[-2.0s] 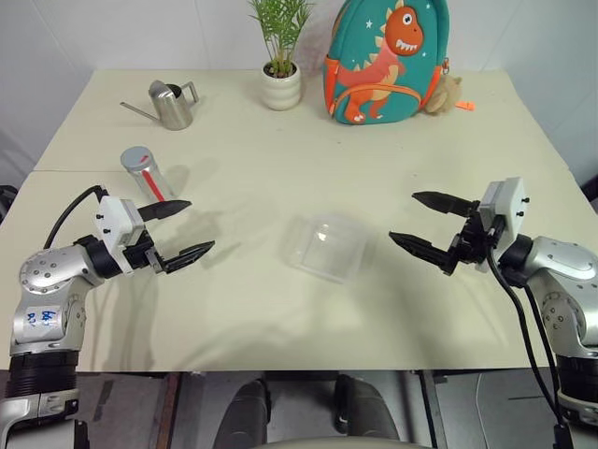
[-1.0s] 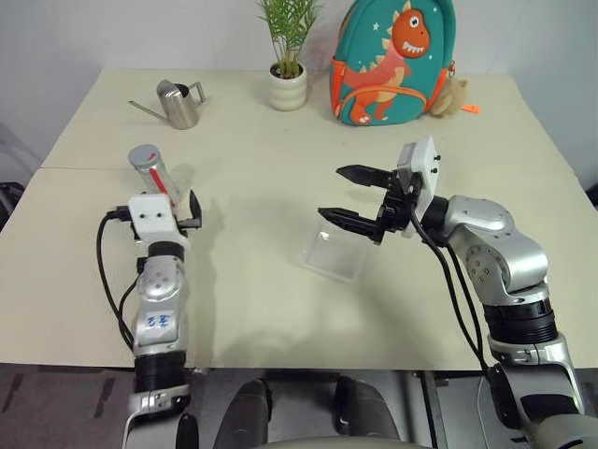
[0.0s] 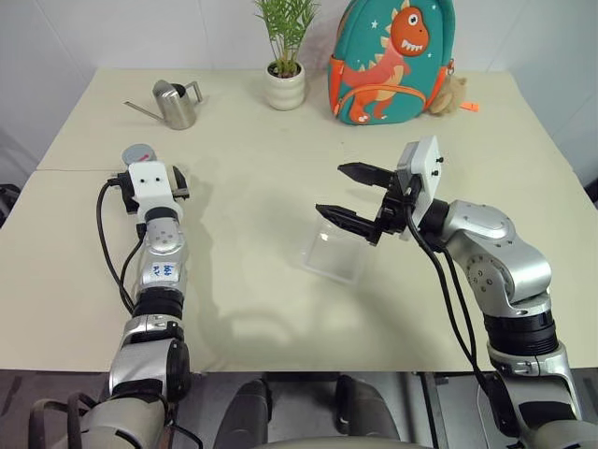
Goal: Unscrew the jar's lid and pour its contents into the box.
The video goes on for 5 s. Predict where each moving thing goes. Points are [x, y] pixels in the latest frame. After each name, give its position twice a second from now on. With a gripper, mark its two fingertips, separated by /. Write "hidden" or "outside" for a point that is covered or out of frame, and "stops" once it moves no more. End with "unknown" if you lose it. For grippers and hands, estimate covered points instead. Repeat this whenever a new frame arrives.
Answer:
silver jar with red stripe: [152, 179] [155, 176] [190, 162] [229, 177] [260, 204] [271, 217] [287, 230] [286, 233] [277, 217] [279, 224] [279, 224]
gray lid with red arrow: [138, 156] [144, 155] [178, 139] [219, 148] [253, 175] [265, 187] [286, 200] [285, 208] [273, 191] [277, 197] [277, 198]
left gripper: [127, 170]/[175, 166] [138, 169]/[169, 166] [177, 153]/[209, 155] [225, 163]/[251, 176] [263, 189]/[279, 209] [282, 200]/[292, 223] [301, 213]/[307, 246] [299, 217]/[304, 247] [289, 204]/[295, 231] [292, 209]/[300, 237] [293, 209]/[301, 238]
right gripper: [338, 166]/[315, 206] [343, 167]/[320, 205] [348, 157]/[321, 195] [313, 148]/[289, 189] [276, 158]/[254, 200] [254, 167]/[244, 199] [260, 183]/[268, 227] [248, 177]/[267, 250] [251, 160]/[248, 220] [256, 160]/[256, 215] [309, 138]/[310, 192]

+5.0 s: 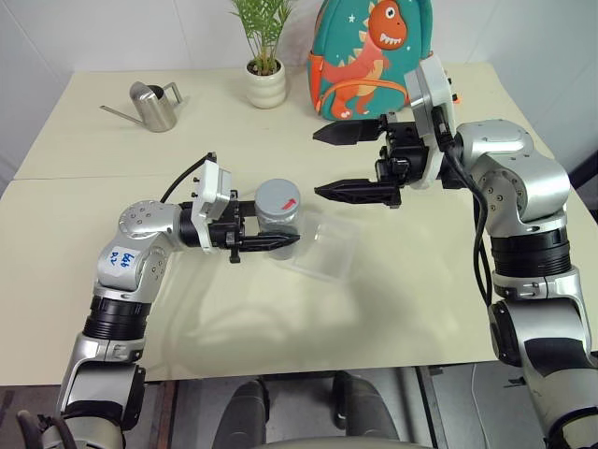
right gripper: [312, 137]/[314, 191] [257, 164]/[257, 220] [276, 156]/[276, 211] [296, 149]/[295, 201] [278, 157]/[278, 210] [260, 168]/[258, 219] [266, 169]/[266, 219] [262, 160]/[261, 199] [285, 145]/[279, 185] [260, 175]/[259, 226] [258, 163]/[256, 207]

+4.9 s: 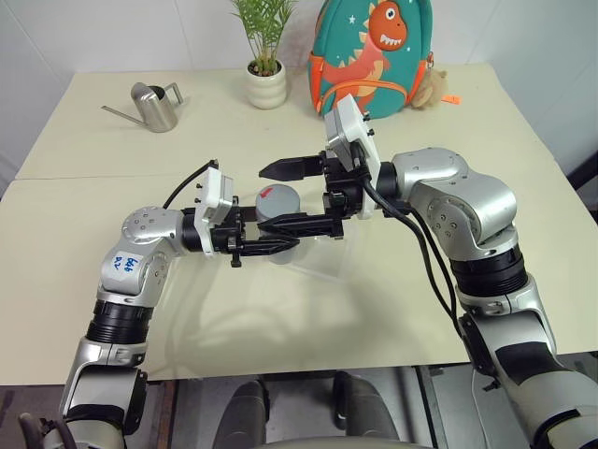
silver jar with red stripe: [279, 228] [278, 226] [270, 216] [264, 208] [260, 204] [286, 182] [320, 164] [336, 184] [341, 183] [347, 182] [333, 164]
gray lid with red arrow: [278, 203] [274, 148] [416, 181] [436, 244] [440, 249] [445, 254] stops
small brown pellet: hidden hidden hidden hidden hidden hidden hidden hidden hidden [335, 254] [323, 260]
left gripper: [292, 212]/[300, 241] [292, 210]/[299, 239] [283, 202]/[292, 230] [277, 195]/[287, 221] [273, 191]/[282, 218] [294, 163]/[298, 196] [331, 150]/[341, 155] [346, 179]/[357, 189] [350, 180]/[361, 191] [354, 180]/[365, 193] [343, 156]/[354, 161]
right gripper: [258, 174]/[257, 224] [259, 132]/[254, 157] [416, 166]/[395, 183] [443, 229]/[417, 240] [417, 198]/[390, 230] [398, 206]/[375, 241] [407, 213]/[379, 247] [408, 209]/[377, 240] [396, 208]/[366, 239] [385, 208]/[355, 238] [380, 211]/[353, 243]

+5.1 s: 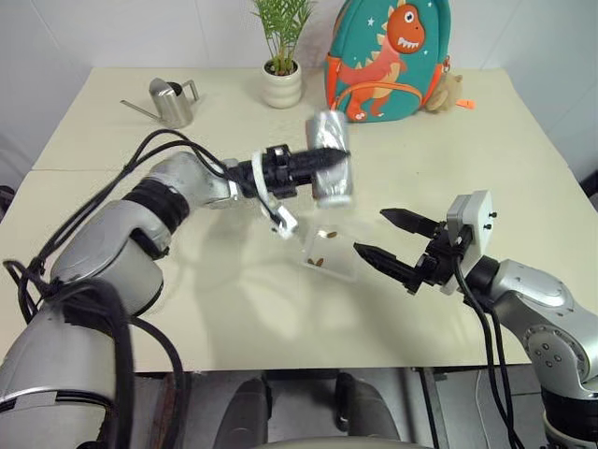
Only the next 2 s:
silver jar with red stripe: [330, 159] [161, 161] [91, 195] [95, 205] [95, 205]
gray lid with red arrow: [447, 254] [434, 248] stops
small brown pellet: [332, 235] [320, 233] stops
small brown pellet: [320, 262] [309, 259] stops
left gripper: [340, 150]/[350, 153] [148, 156]/[178, 158] [77, 190]/[107, 186] [80, 215]/[132, 209] [87, 239]/[128, 252]
right gripper: [379, 211]/[353, 244] [373, 214]/[357, 254] [372, 225]/[356, 266] [373, 237]/[357, 277] [384, 228]/[368, 265]

